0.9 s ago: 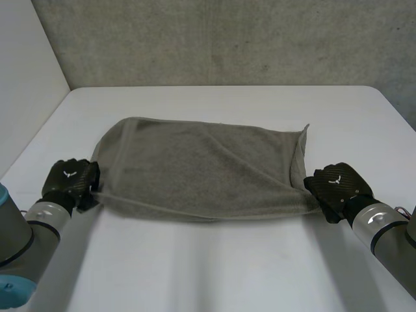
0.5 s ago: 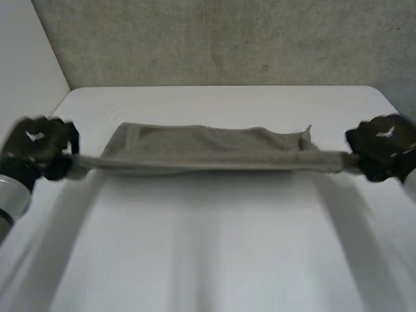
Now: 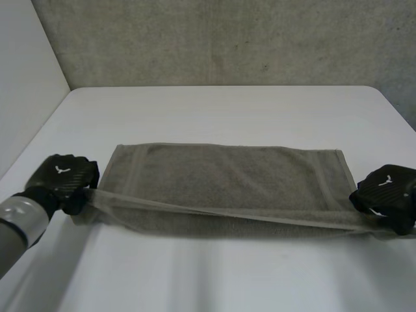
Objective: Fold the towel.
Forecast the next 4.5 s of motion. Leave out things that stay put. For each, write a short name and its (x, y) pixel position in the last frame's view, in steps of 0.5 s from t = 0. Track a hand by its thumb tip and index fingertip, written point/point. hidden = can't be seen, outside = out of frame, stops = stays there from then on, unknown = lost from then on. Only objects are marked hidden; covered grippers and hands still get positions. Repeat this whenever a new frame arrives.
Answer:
gray towel: (230, 190) (229, 183) (228, 176) (228, 174) (235, 174) (264, 182) (229, 183) (232, 183) (219, 181) (205, 178)
left black-gloved robot hand: (86, 198)/(94, 187) (93, 179)/(104, 149) (101, 161)/(114, 112) (108, 167)/(122, 109) (114, 179)/(122, 118) (113, 165)/(110, 100) (125, 170)/(125, 105) (164, 174)/(173, 108) (158, 165)/(168, 97) (144, 156)/(153, 84)
right black-gloved robot hand: (379, 222)/(355, 202) (369, 185)/(351, 150) (359, 147)/(347, 97) (356, 160)/(345, 116) (372, 192)/(360, 166) outside (200, 180)/(187, 163) (279, 192)/(252, 153) (234, 197)/(212, 167) (174, 199)/(160, 183)

